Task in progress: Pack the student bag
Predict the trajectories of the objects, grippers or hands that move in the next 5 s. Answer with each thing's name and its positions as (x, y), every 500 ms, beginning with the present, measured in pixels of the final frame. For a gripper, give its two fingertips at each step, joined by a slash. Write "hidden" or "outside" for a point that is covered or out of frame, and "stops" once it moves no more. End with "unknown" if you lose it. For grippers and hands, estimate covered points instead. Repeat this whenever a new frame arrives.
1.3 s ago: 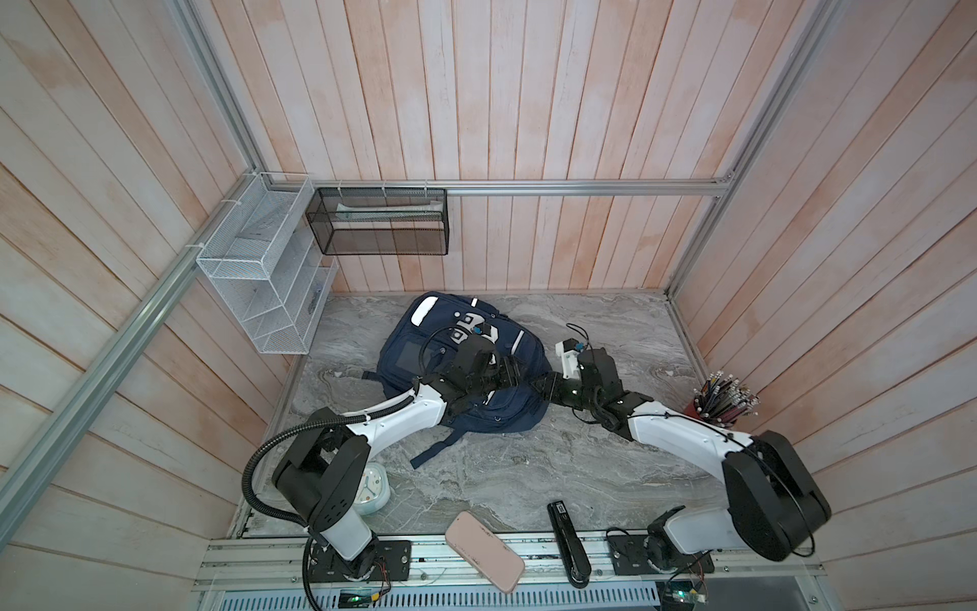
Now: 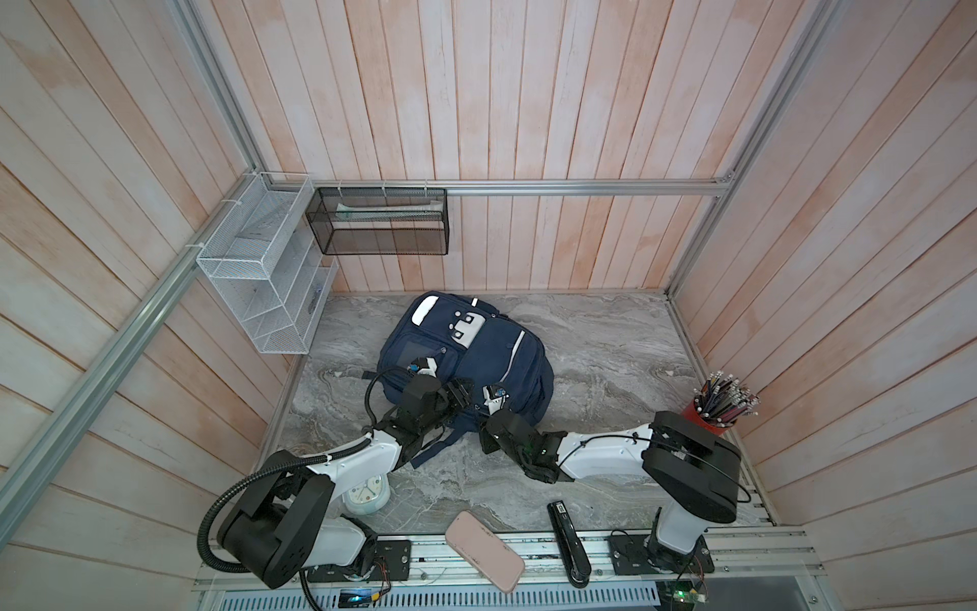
navy blue backpack: (466, 365) (467, 366) (468, 368) (485, 371) (502, 375) (503, 374) (503, 372) (512, 371) (515, 367) (513, 369) (505, 372)
robot's left gripper: (458, 393)/(473, 383) (468, 386)/(468, 386) (470, 389)/(470, 388) (469, 390)/(469, 389) (454, 393)/(468, 383) (480, 401)/(481, 401) (469, 394)/(470, 393) (439, 362)/(452, 350) (477, 397)/(488, 388) (484, 392)/(484, 392) (503, 410)/(505, 408)
robot's right gripper: (476, 419)/(491, 414) (483, 407)/(484, 407) (525, 406)/(525, 406) (525, 411)/(525, 411) (490, 431)/(490, 431) (496, 429)/(497, 428) (558, 399)/(558, 399) (511, 426)/(512, 426) (492, 420)/(493, 419) (533, 405)/(533, 405) (541, 401)/(544, 400)

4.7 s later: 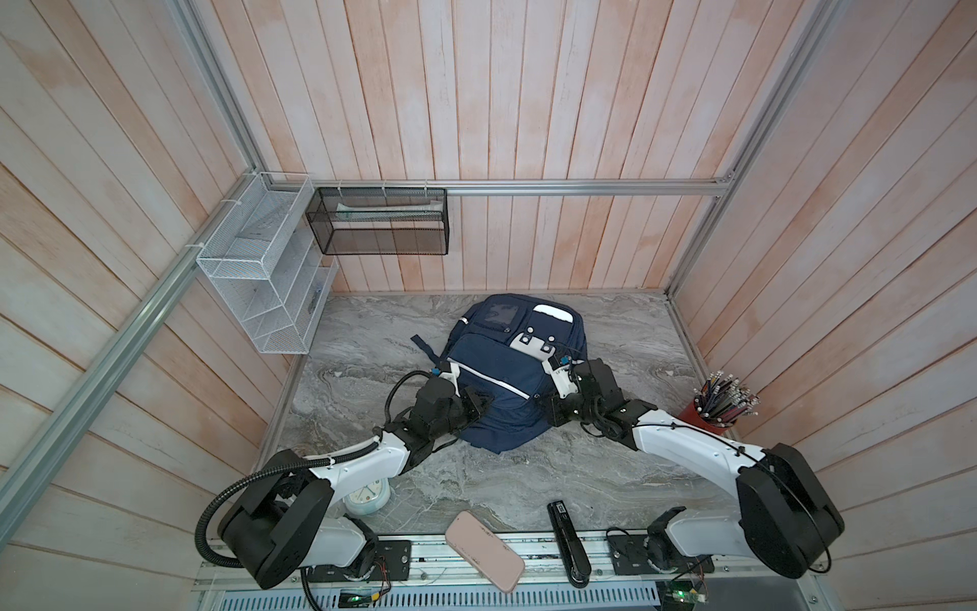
robot's left gripper: (492, 397)/(492, 397) (500, 415)/(512, 409) (412, 388)/(433, 382) (388, 369)/(410, 364) (357, 392)/(380, 388) (353, 369)/(378, 367) (365, 371)/(391, 372) (371, 373)/(398, 373) (364, 370)/(399, 370) stops
robot's right gripper: (539, 400)/(539, 400) (555, 388)/(576, 386) (633, 381)/(662, 389) (630, 382)/(660, 386) (632, 381)/(664, 385) (621, 377)/(654, 379) stops

